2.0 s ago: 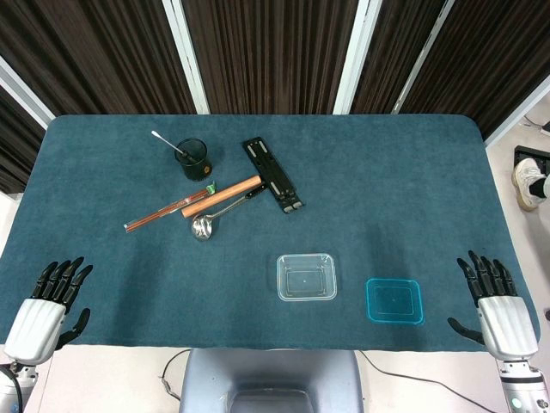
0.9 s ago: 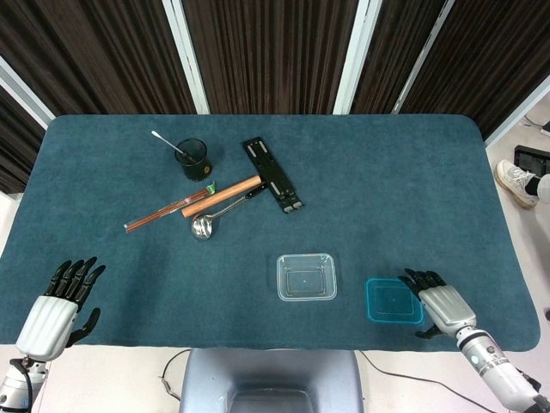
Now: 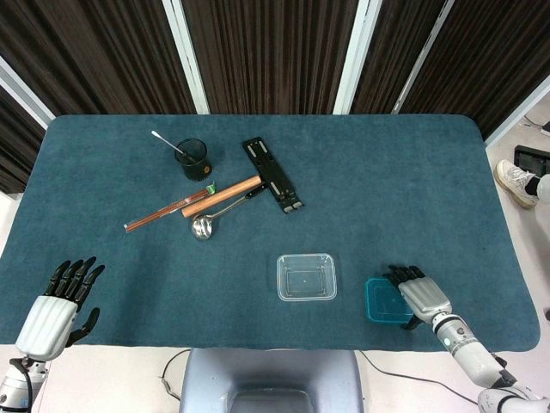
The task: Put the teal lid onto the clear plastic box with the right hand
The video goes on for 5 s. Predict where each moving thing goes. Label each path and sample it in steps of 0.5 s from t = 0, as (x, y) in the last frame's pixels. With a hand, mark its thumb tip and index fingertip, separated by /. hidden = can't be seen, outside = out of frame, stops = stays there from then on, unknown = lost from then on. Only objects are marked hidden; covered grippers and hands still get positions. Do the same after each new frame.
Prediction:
teal plastic lid: (394, 300) (394, 300) (394, 300) (392, 297) (391, 288) (368, 269) (334, 267) (317, 271) (306, 276) stops
right robot hand: (402, 327)/(383, 275) (400, 326)/(382, 274) (400, 325)/(382, 274) (398, 323)/(382, 273) (395, 315)/(382, 263) (373, 298)/(358, 242) (339, 294)/(324, 239) (323, 297)/(307, 244) (313, 301)/(297, 250) stops

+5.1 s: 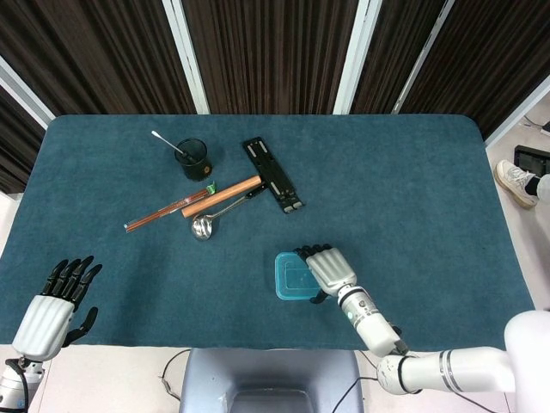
right robot hand: (311, 300)/(294, 250) (311, 300)/(294, 250) (311, 300)/(295, 249) (315, 297)/(298, 246) (322, 299)/(301, 245) (323, 297)/(302, 243) (323, 294)/(301, 244) (307, 288)/(291, 251) stops

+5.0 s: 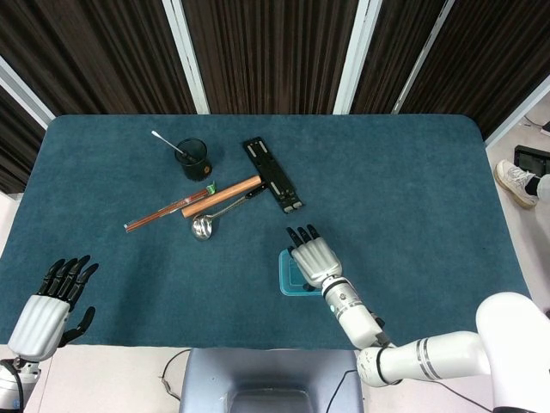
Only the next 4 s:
right robot hand: (304, 286)/(289, 250) (304, 286)/(289, 250) (303, 286)/(289, 250) (303, 286)/(289, 250) (303, 286)/(289, 250) (303, 286)/(289, 250) (309, 285)/(294, 247) (341, 284)/(323, 234) (423, 307)/(424, 246)

